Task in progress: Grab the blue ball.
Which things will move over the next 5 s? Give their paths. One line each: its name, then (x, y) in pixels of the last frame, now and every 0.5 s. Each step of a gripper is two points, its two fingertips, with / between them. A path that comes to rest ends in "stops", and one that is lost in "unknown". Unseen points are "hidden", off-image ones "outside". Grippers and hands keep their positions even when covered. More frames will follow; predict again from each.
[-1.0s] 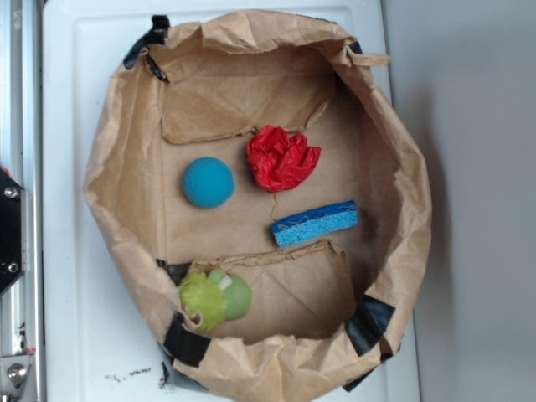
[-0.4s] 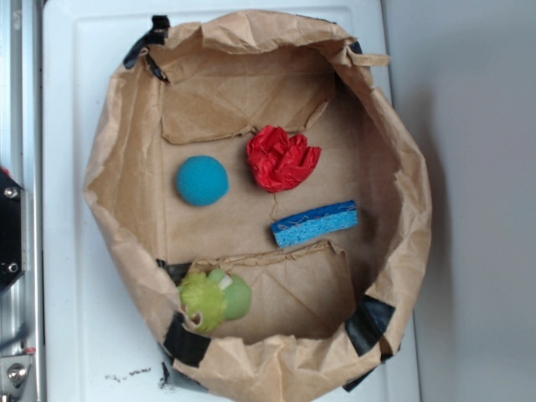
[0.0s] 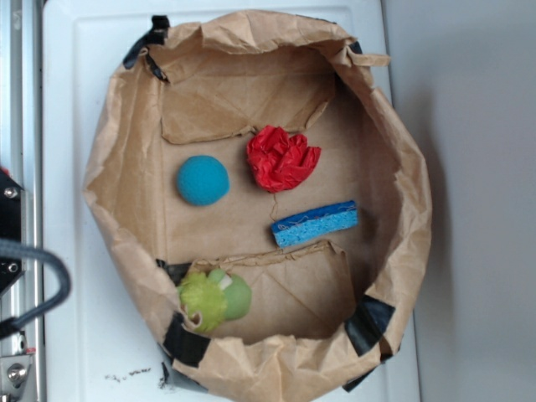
black robot gripper: outside (144, 245)/(138, 151) (279, 208)/(270, 134) (249, 201)/(245, 129) (218, 195)/(221, 124) (187, 192)/(194, 123) (153, 205)/(159, 138) (154, 223)/(159, 154) (196, 234)/(201, 164) (231, 240)/(234, 172) (239, 228)/(240, 161)

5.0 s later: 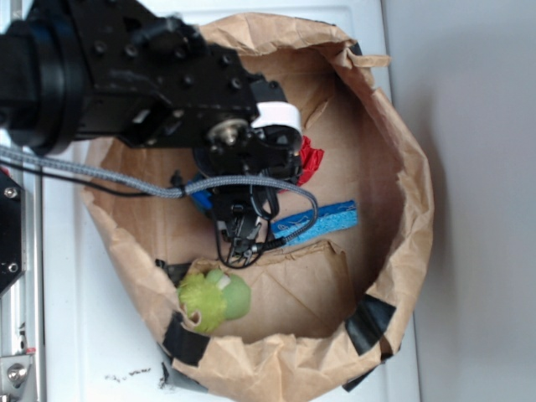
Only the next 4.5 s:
blue ball: (209, 184) (208, 181) (207, 178) (200, 185) (189, 190) (178, 195) (188, 196) (203, 189) (213, 176) (209, 152)
crumpled red paper: (286, 161) (289, 167) (291, 174) (289, 174) (289, 174) (288, 173) (289, 174) (293, 177) (302, 179) (308, 179)
black robot gripper: (239, 228)/(240, 161) (240, 209)/(241, 143) (241, 189)/(243, 126) (231, 196)/(234, 132) (212, 208)/(216, 144) (192, 220)/(198, 155) (207, 217)/(213, 164) (228, 201)/(233, 165) (239, 185)/(241, 153) (237, 158)/(236, 129)

